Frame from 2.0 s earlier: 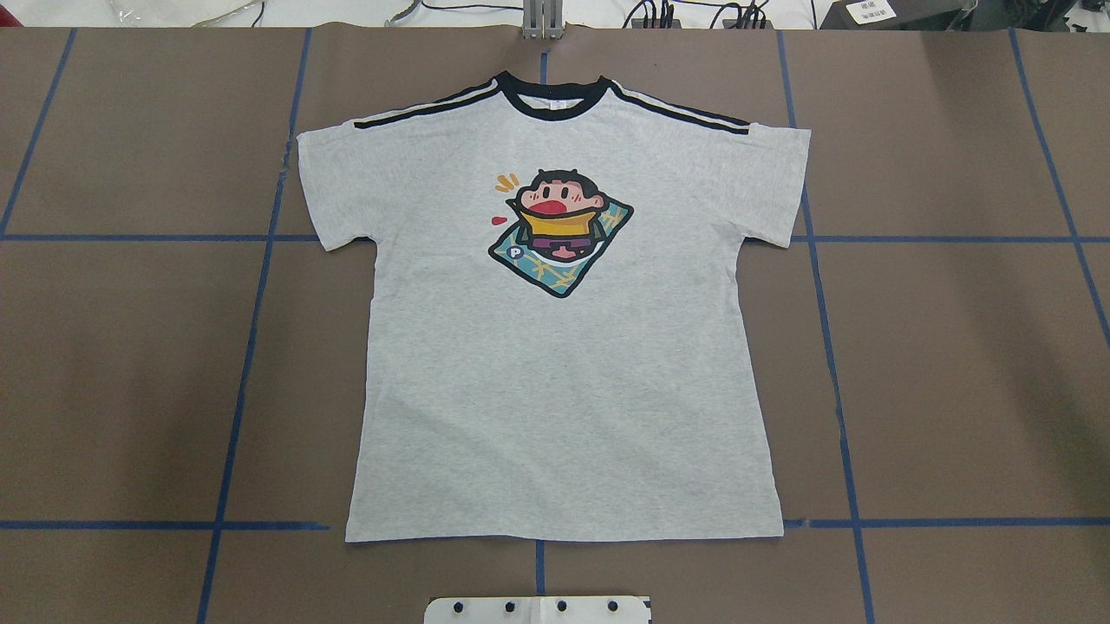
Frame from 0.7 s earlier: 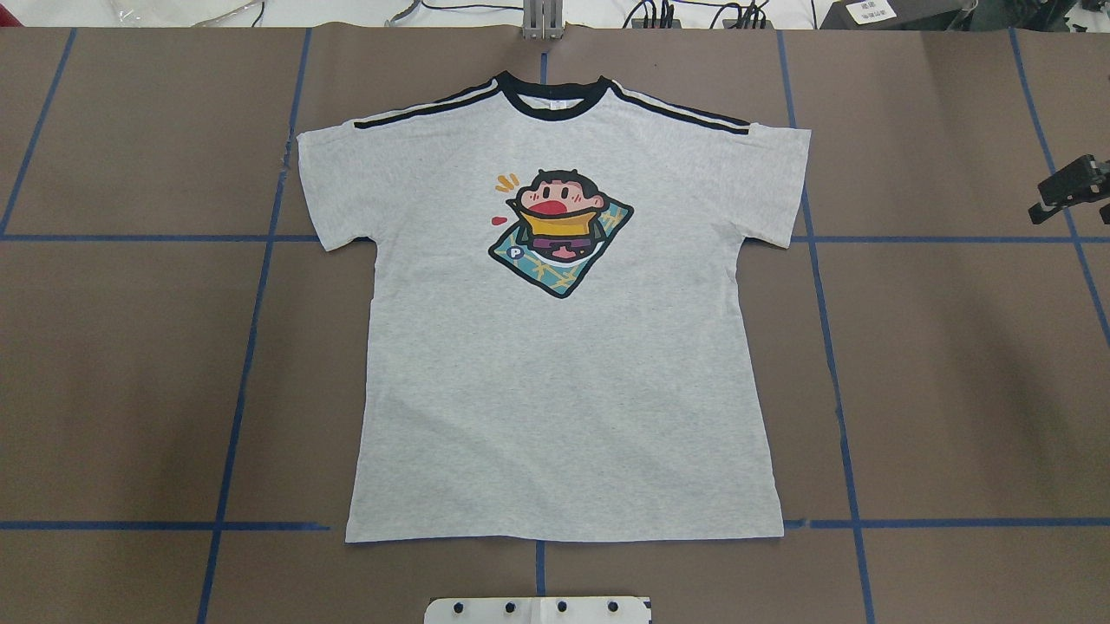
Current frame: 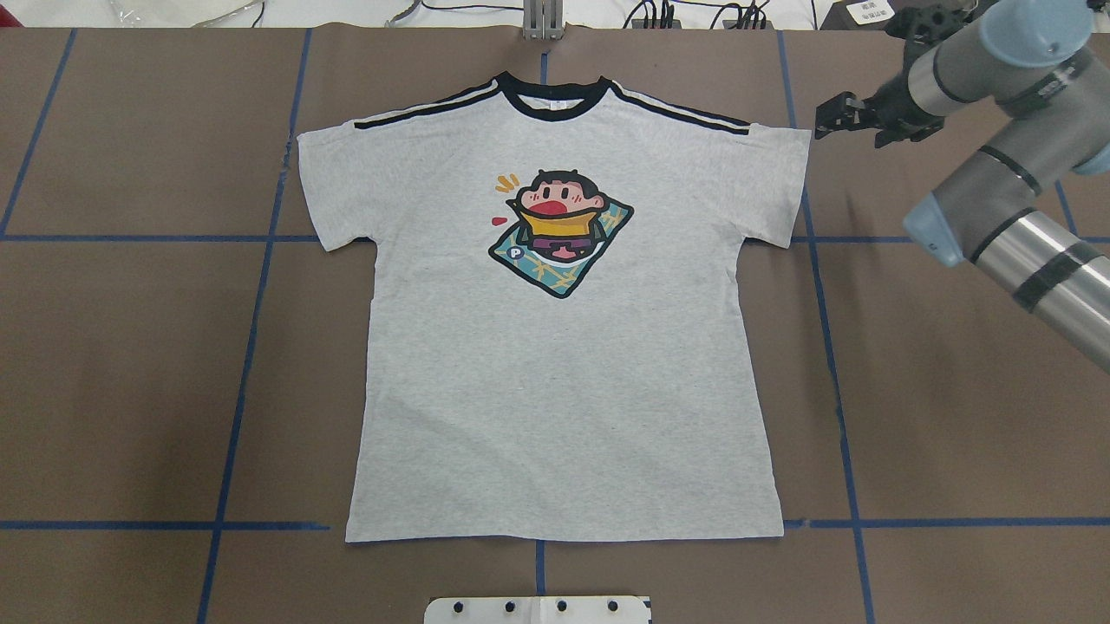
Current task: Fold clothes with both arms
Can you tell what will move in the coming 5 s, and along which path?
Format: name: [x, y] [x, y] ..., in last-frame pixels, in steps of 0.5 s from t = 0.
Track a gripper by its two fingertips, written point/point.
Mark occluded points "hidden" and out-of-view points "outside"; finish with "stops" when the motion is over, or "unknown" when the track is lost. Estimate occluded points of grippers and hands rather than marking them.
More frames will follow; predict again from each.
robot's right gripper: [821, 135]/[877, 142] [779, 104]/[828, 120] [782, 115]/[823, 131] [790, 123]/[826, 136] [798, 132]/[820, 140] [806, 133]/[806, 133] [801, 117]/[801, 117] [749, 108]/[749, 108] [664, 114]/[664, 114] [662, 110]/[663, 111] [635, 102]/[670, 109]

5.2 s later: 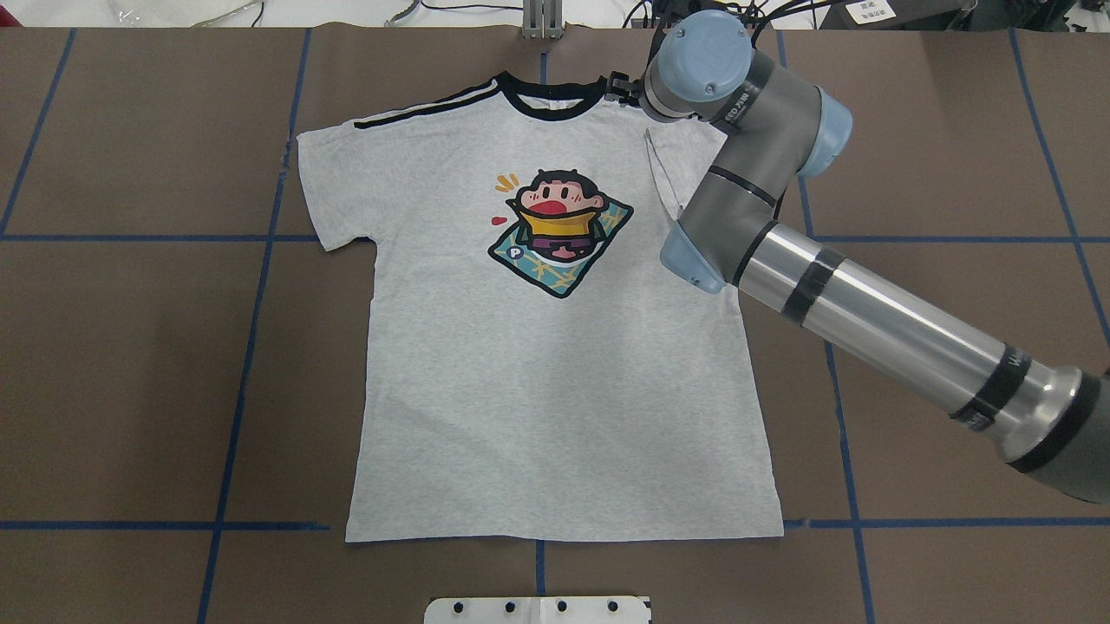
robot's left gripper: outside [75, 133]/[134, 133] [194, 134]/[247, 126] [243, 138]/[289, 127] [283, 138]/[311, 132] [297, 140]/[319, 136] [304, 139]/[312, 138] [337, 119]/[337, 119] [431, 123]/[431, 123] [441, 114]/[442, 114] [455, 136]/[492, 114]
robot's right gripper: [629, 104]/[677, 114] [657, 142]/[716, 156] [694, 169]/[754, 185] [711, 182]/[771, 197] [720, 188]/[780, 203] [721, 189]/[781, 205] [717, 192]/[777, 207] [713, 192]/[773, 207] [717, 192]/[777, 207] [719, 193]/[778, 207] [705, 183]/[764, 201]

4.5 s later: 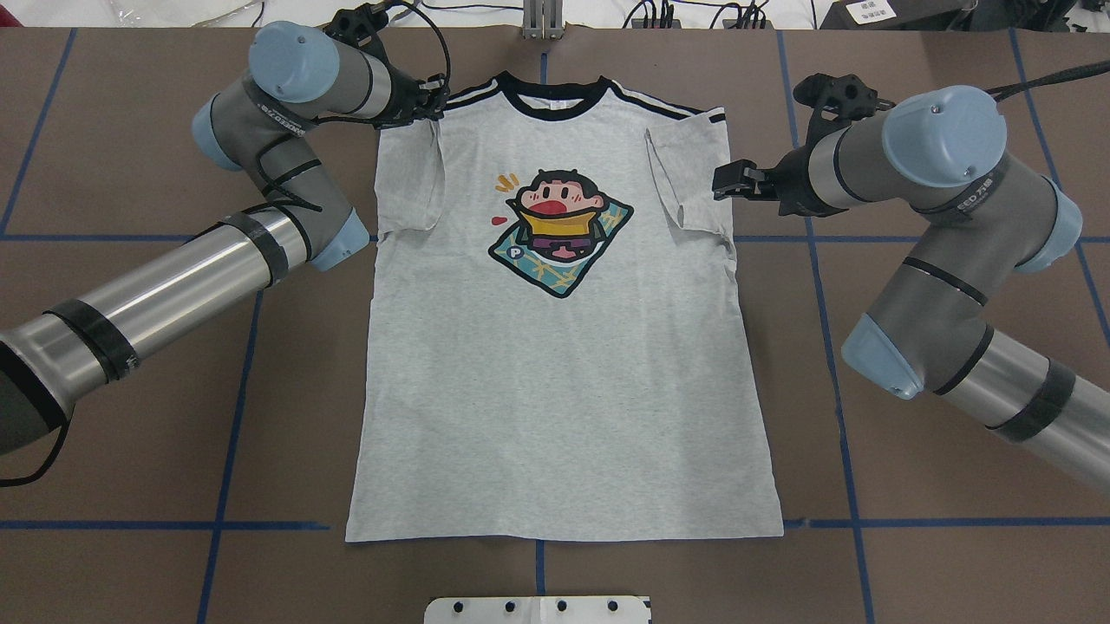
robot's left gripper: [440, 114]/[441, 114] [455, 135]/[491, 113] [465, 219]/[507, 188] [428, 243]/[468, 211] [421, 240]/[461, 207] [420, 239]/[459, 206] [415, 244]/[454, 212] [405, 248]/[444, 216] [394, 257]/[432, 226] [387, 355]/[435, 322] [349, 502]/[409, 467]
robot's right gripper: [719, 193]/[778, 207] [706, 183]/[765, 201] [643, 280]/[704, 307] [667, 429]/[726, 464] [737, 491]/[787, 536] [758, 512]/[801, 556] [760, 516]/[796, 553] [765, 522]/[790, 546] [773, 532]/[773, 532] [768, 531]/[768, 532] [761, 553]/[761, 553]

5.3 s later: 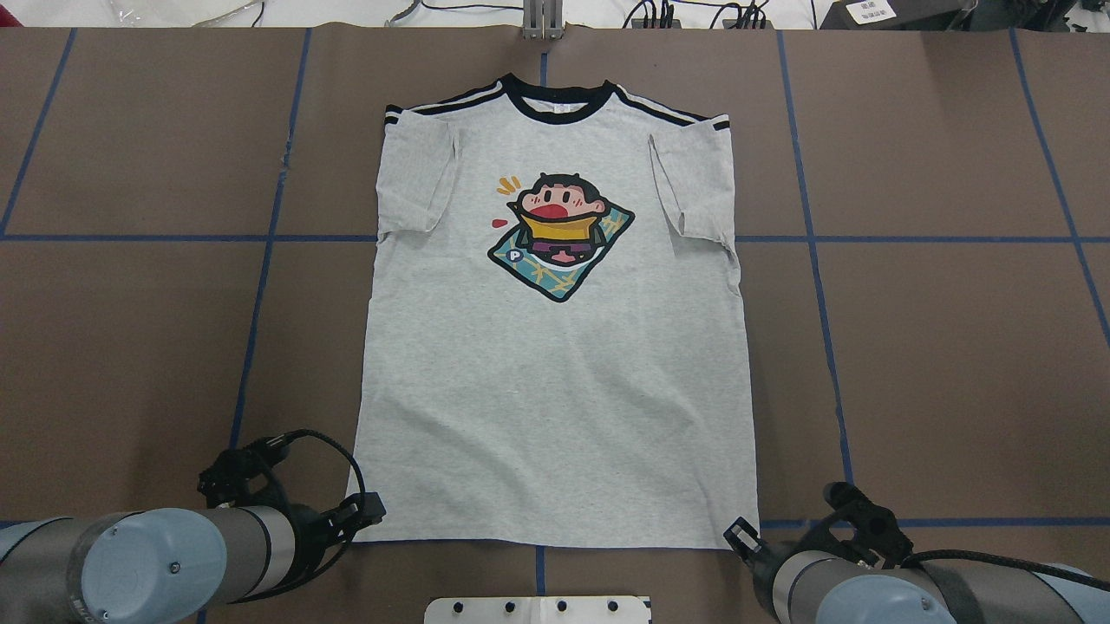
grey cartoon print T-shirt: [558, 328] [558, 328] [558, 328] [558, 328] [558, 328] [557, 339] [555, 366] [554, 351] [553, 322] [551, 269] [549, 248]
robot's left gripper: [319, 548]/[377, 513] [320, 559]/[373, 528] [324, 557]/[369, 531] [340, 548]/[356, 539] [350, 541]/[350, 541] [357, 551]/[358, 551] [346, 598]/[347, 598] [357, 522]/[357, 522] [362, 348]/[363, 348] [347, 243]/[347, 243] [345, 185]/[345, 185]
robot's right gripper: [752, 557]/[753, 558] [751, 550]/[751, 551] [751, 548]/[751, 549] [751, 547]/[751, 547] [753, 546]/[753, 547] [748, 573]/[749, 574] [758, 588]/[759, 588] [763, 496]/[763, 496] [725, 374]/[725, 374] [741, 261]/[741, 261] [736, 183]/[736, 183]

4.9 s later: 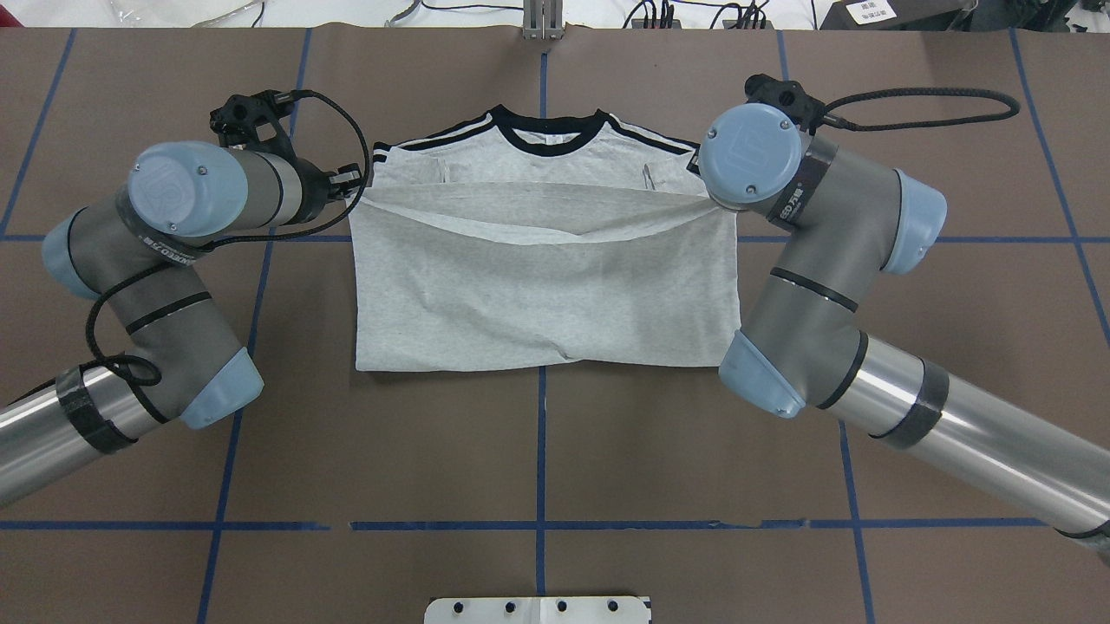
grey cartoon print T-shirt: [548, 248] [551, 246] [555, 244] [558, 243] [558, 243] [558, 243] [558, 243] [558, 243] [558, 243] [558, 243] [589, 279]
robot's left gripper: [344, 192]/[344, 192] [357, 171]/[357, 171] [360, 169]/[360, 169] [366, 159]/[371, 157] [368, 157]/[376, 153] [360, 151]/[368, 148] [362, 154]/[370, 151] [363, 156]/[371, 152] [362, 154]/[370, 151] [361, 152]/[370, 148] [373, 151]/[381, 148]
robot's right gripper: [736, 192]/[736, 192] [728, 170]/[729, 170] [725, 164]/[725, 164] [720, 158]/[742, 168] [720, 195]/[774, 226] [714, 248]/[765, 287] [717, 290]/[766, 330] [730, 303]/[779, 344] [743, 316]/[767, 337] [752, 329]/[754, 330] [781, 379]/[783, 380]

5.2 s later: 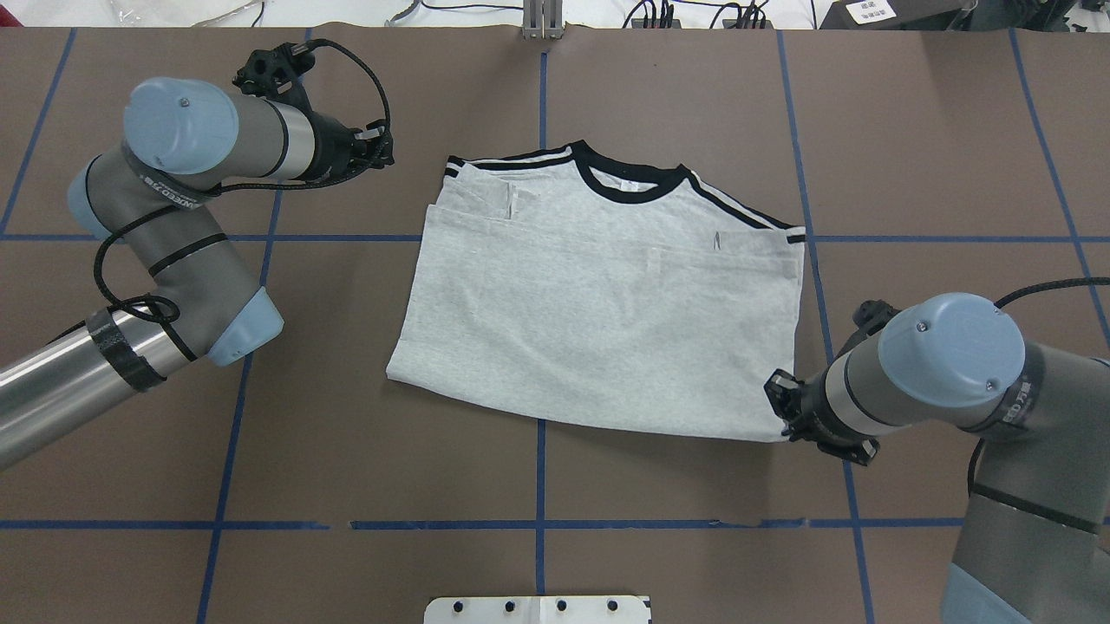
grey cartoon print T-shirt: [605, 298] [640, 382] [660, 429] [669, 452] [673, 461] [673, 461] [673, 461] [673, 461] [663, 451] [621, 411] [541, 337]
robot's left gripper: [383, 161]/[391, 157] [424, 201]/[434, 195] [435, 246]/[450, 236] [429, 343]/[460, 320] [421, 422]/[465, 384] [427, 487]/[469, 447] [431, 490]/[466, 455] [430, 476]/[455, 450] [435, 433]/[436, 431] [402, 304]/[403, 303] [388, 166]/[389, 165]
robot's right gripper: [789, 430]/[792, 432] [803, 561]/[806, 563] outside [780, 609]/outside [704, 369]/[771, 415] [698, 284]/[761, 325] [698, 277]/[758, 317] [698, 278]/[759, 318] [696, 279]/[757, 319] [693, 280]/[755, 321] [689, 284]/[749, 324]

